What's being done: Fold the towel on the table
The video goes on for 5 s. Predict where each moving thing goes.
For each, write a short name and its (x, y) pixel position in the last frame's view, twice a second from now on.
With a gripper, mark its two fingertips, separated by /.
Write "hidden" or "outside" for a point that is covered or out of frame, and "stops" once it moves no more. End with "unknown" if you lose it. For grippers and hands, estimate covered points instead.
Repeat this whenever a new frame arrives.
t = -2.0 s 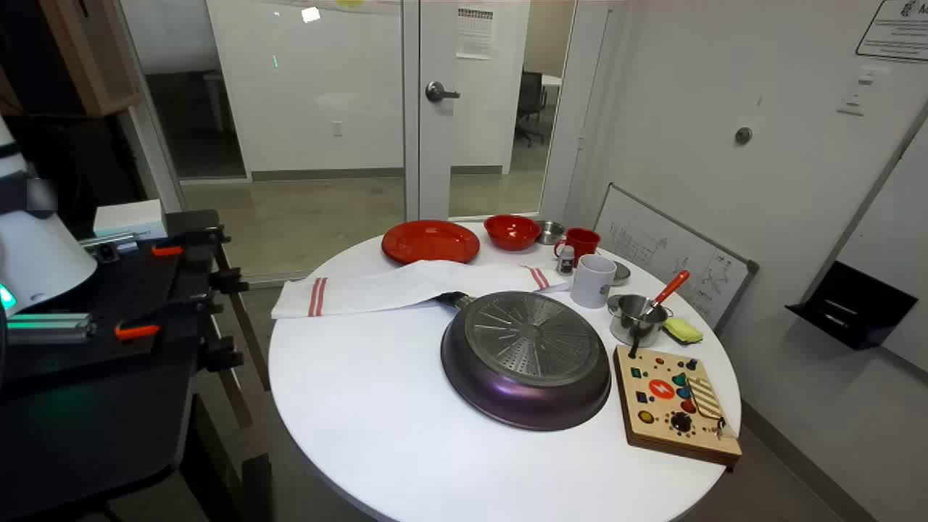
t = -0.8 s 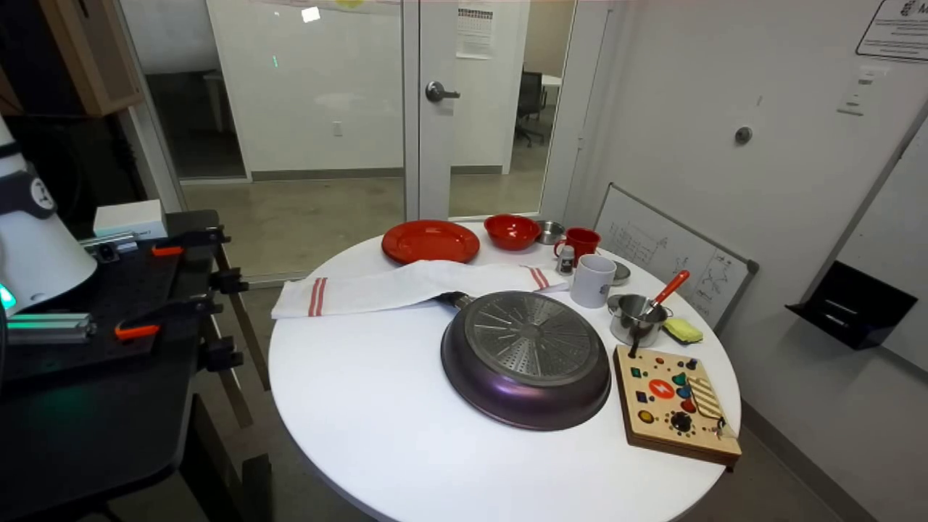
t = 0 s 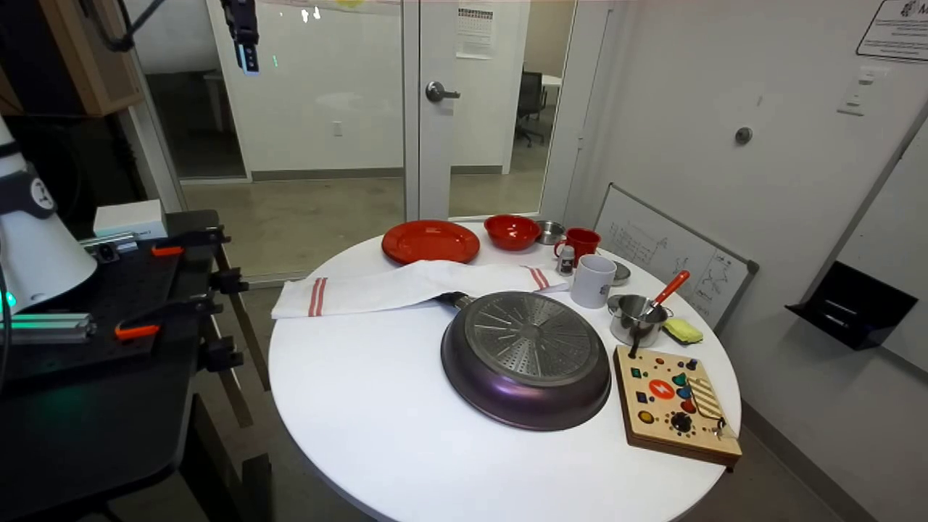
gripper: (257, 76)/(251, 70) (272, 105)/(254, 101) (280, 138)/(268, 144) (291, 158)/(297, 165) (256, 182)/(269, 188) (263, 182)/(277, 188) (273, 209)/(290, 205) (309, 234)/(311, 221) (331, 223)/(315, 212) (321, 230)/(305, 214) (315, 240)/(299, 223)

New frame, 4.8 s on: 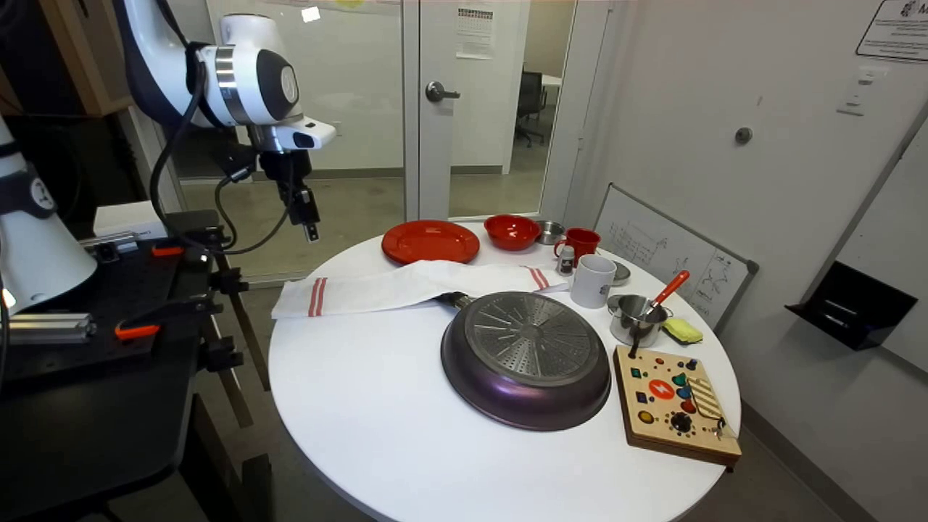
gripper: (315, 240)/(299, 223) (289, 233)/(275, 216) (299, 221)/(285, 204) (302, 232)/(290, 213) (318, 256)/(307, 238) (336, 276)/(330, 258) (334, 301)/(333, 278) (331, 294)/(330, 271) (330, 296)/(327, 280) (326, 308)/(329, 288) (323, 312)/(328, 293)

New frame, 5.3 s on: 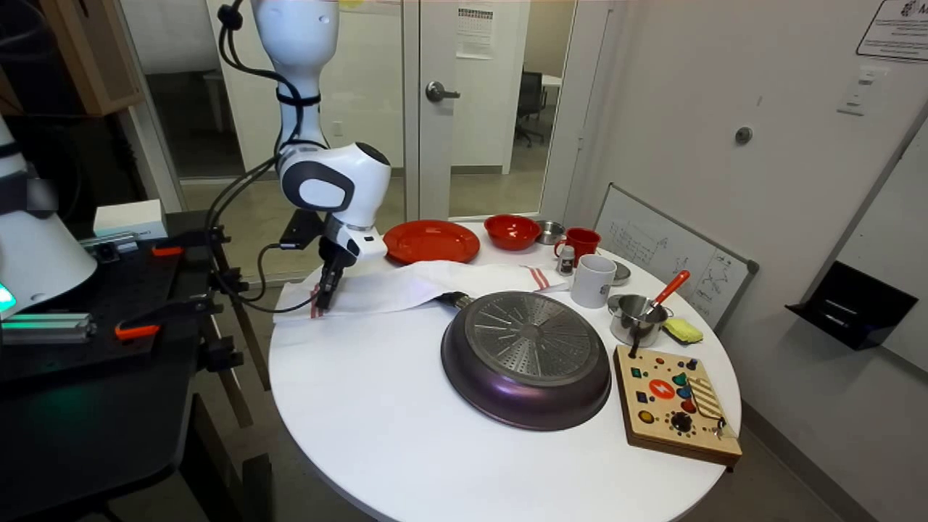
white towel with red stripes: (412, 289) (414, 287) (417, 283) (426, 277) (444, 265) (462, 257) (473, 258) (478, 262) (480, 264) (475, 263) (471, 262)
gripper: (320, 310)/(323, 300) (326, 305)/(326, 304) (336, 285)/(336, 283) (354, 261)/(354, 259) (397, 221)/(396, 220) (440, 201)/(439, 200) (462, 220)/(460, 220) (480, 230)/(478, 230) (477, 233)/(476, 233) (465, 231)/(464, 232) (448, 232)/(448, 232)

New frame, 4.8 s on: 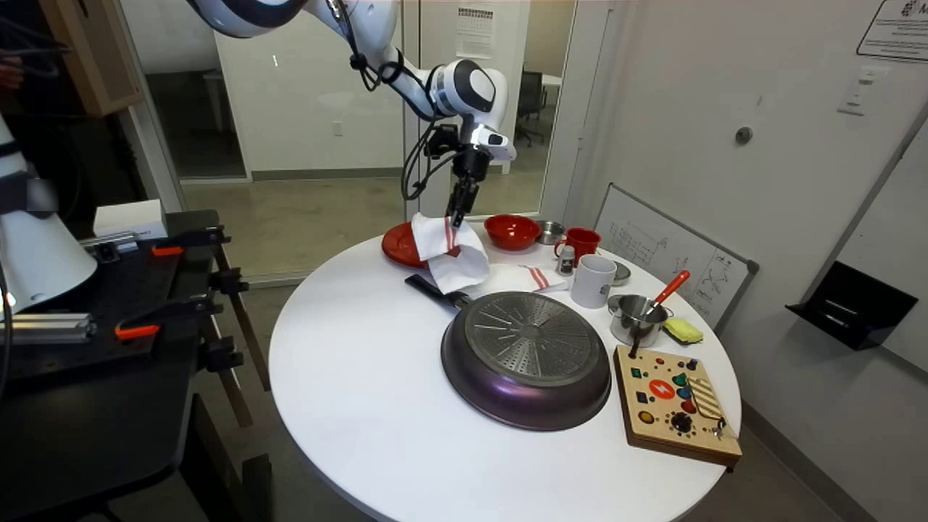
gripper: (454, 232)/(454, 232) (448, 234)/(448, 234) (463, 234)/(458, 236) (480, 180)/(466, 184) (435, 175)/(419, 171) (397, 188)/(393, 190) (402, 217)/(408, 215) (414, 248)/(413, 235) (421, 283)/(415, 266) (446, 280)/(434, 264) (423, 275)/(417, 267)

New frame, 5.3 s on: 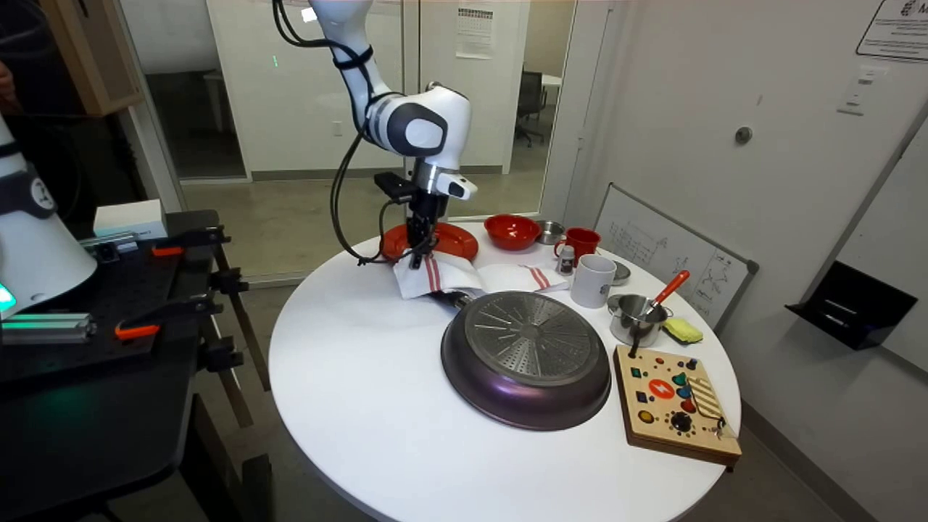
gripper: (414, 269)/(413, 268) (400, 242)/(399, 241) (416, 219)/(415, 219) (441, 215)/(440, 215) (456, 221)/(455, 221) (466, 226)/(465, 226) (474, 231)/(474, 231) (478, 235)/(477, 235) stops

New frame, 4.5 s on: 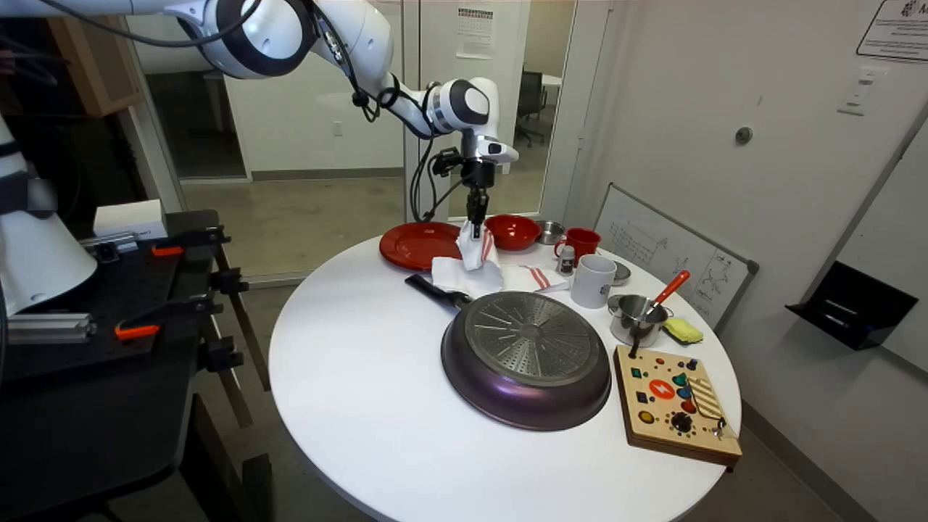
gripper: (476, 241)/(476, 241) (476, 241)/(476, 241) (479, 245)/(479, 245) (492, 253)/(492, 253) (496, 257)/(496, 257) (509, 254)/(509, 254) (515, 249)/(513, 250) (530, 237)/(523, 241) (562, 199)/(541, 222) (567, 187)/(543, 216) (570, 178)/(537, 201)

